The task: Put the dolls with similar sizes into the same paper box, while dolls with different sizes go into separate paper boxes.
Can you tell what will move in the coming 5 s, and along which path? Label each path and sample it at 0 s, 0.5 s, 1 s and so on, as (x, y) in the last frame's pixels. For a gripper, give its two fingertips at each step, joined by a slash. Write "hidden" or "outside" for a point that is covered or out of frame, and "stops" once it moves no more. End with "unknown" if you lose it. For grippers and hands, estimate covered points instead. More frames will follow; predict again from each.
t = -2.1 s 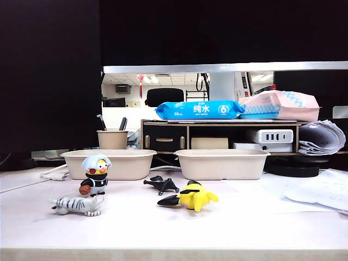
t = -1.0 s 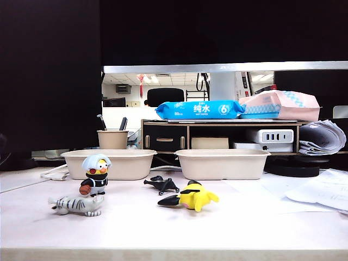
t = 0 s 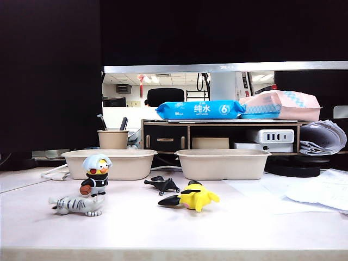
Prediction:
white-haired chick doll with basketball: (96, 176) (96, 176) (96, 176) (96, 176) (97, 175) (91, 135) (90, 120) (96, 134) hidden hidden hidden
robot's left gripper: outside outside outside outside outside outside outside outside outside (9, 170)/(9, 170) (22, 190)/(22, 190)
robot's right gripper: outside (94, 144)/(130, 150) (67, 161)/(107, 155) (66, 173)/(108, 166) (83, 174)/(103, 171) (79, 153)/(98, 152) (83, 117)/(100, 118) (87, 128)/(107, 128) (96, 94)/(122, 99) (153, 130)/(179, 129) (184, 169)/(213, 165)

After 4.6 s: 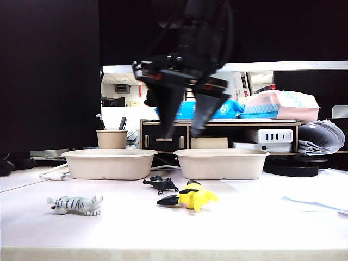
yellow Pikachu doll: (191, 197) (190, 197) (190, 198) (188, 195) (163, 151) (127, 134) (112, 142) hidden hidden hidden hidden
robot's left gripper: (15, 172)/(15, 172) (22, 192)/(22, 192) (22, 192)/(22, 192) (22, 192)/(22, 192) (16, 156)/(16, 156) outside outside outside (10, 181)/(10, 181) (18, 189)/(18, 189) (18, 189)/(18, 189)
robot's right gripper: (164, 139)/(192, 138) (191, 186)/(221, 181) (171, 206)/(204, 198) (182, 216)/(199, 211) (151, 158)/(166, 157) (116, 130)/(130, 131) (96, 151)/(110, 152) (88, 134)/(115, 139) (72, 127)/(104, 132) (53, 180)/(87, 172) (55, 223)/(87, 206)

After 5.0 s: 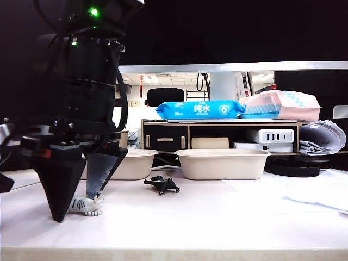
white striped tiger figurine: (77, 206) (79, 204) (90, 193) (132, 146) (177, 130) hidden hidden hidden hidden hidden hidden
robot's left gripper: (18, 189)/(18, 189) (18, 188)/(18, 188) (20, 173)/(20, 173) (21, 118)/(21, 118) (8, 109)/(8, 109) (9, 109)/(9, 109) (11, 131)/(11, 131) (9, 171)/(9, 171) (16, 172)/(16, 172) (17, 172)/(17, 172) (18, 163)/(18, 163)
robot's right gripper: (55, 223)/(87, 206) (67, 218)/(80, 211) (78, 210)/(87, 206) (118, 141)/(126, 140) (183, 131)/(189, 130) (188, 163)/(198, 162) (185, 130)/(199, 131) (151, 135)/(166, 135) (154, 172)/(171, 167) (157, 192)/(175, 186) (162, 195)/(172, 192)

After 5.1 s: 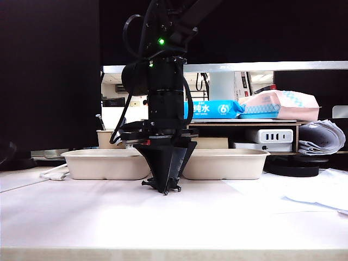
small black animal figurine: (162, 185) (163, 181) (164, 180) (164, 180) (164, 180) (162, 172) (155, 144) (159, 130) (171, 129) (206, 134) hidden
robot's left gripper: (18, 156)/(18, 156) (17, 114)/(17, 114) (16, 108)/(16, 108) (17, 169)/(17, 169) (15, 184)/(15, 184) (17, 170)/(17, 170) (17, 106)/(17, 106) (17, 107)/(17, 107) (17, 107)/(17, 107) (19, 148)/(19, 148) (10, 143)/(10, 143)
robot's right gripper: (162, 194)/(171, 191) (156, 166)/(164, 166) (161, 138)/(176, 141) (154, 161)/(169, 162) (156, 186)/(172, 186) (162, 186)/(169, 186) (152, 142)/(158, 143) (160, 127)/(166, 128) (169, 128)/(175, 129) (205, 132)/(210, 132) (210, 131)/(211, 131)

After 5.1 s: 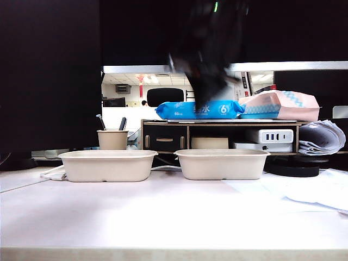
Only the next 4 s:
robot's left gripper: (2, 116)/(2, 116) outside outside stops
robot's right gripper: (198, 120)/(198, 120) outside outside outside outside outside outside outside outside

